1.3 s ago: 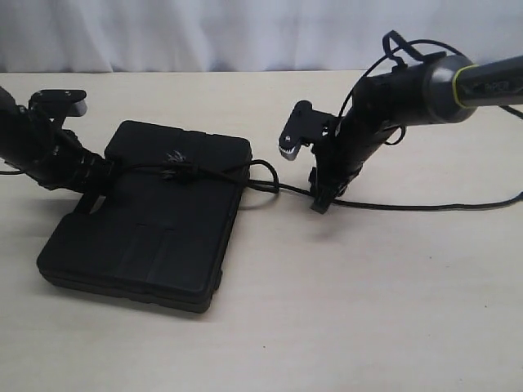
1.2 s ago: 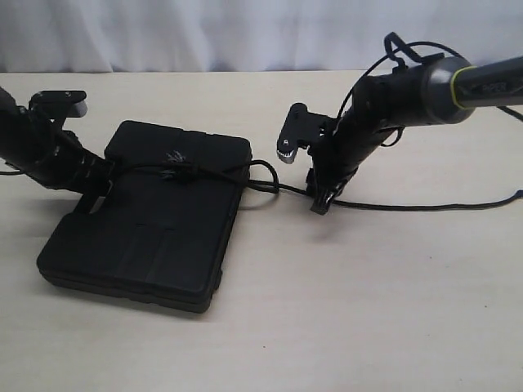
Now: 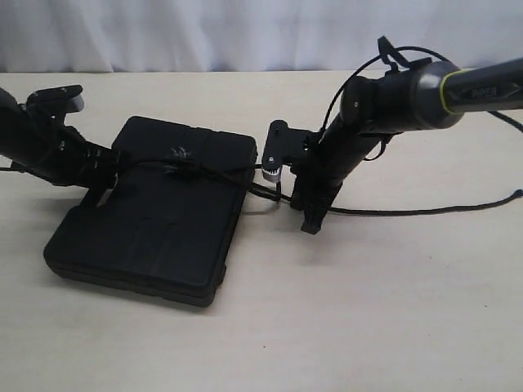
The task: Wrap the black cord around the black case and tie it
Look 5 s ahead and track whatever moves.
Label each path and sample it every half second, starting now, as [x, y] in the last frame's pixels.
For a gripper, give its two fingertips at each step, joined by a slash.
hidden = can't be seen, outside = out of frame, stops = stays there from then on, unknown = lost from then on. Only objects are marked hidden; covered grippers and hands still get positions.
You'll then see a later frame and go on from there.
black plastic case: [159, 208] [163, 198] [181, 201] [183, 196] stops
black cord: [279, 195] [279, 198] [290, 186] [291, 182] stops
robot's left gripper: [103, 182]/[113, 182] [103, 176]/[114, 175] [115, 182]/[125, 180] [117, 178]/[127, 175] [92, 155]/[119, 148] [111, 112]/[112, 112] [2, 172]/[2, 172] outside outside outside outside
robot's right gripper: [296, 209]/[296, 206] [333, 213]/[333, 210] [370, 194]/[372, 191] [382, 187]/[384, 185] [393, 192]/[409, 179] [421, 177]/[451, 163] [463, 207]/[467, 206] [485, 154]/[489, 153] [499, 183]/[504, 182] [506, 252]/[510, 251] outside

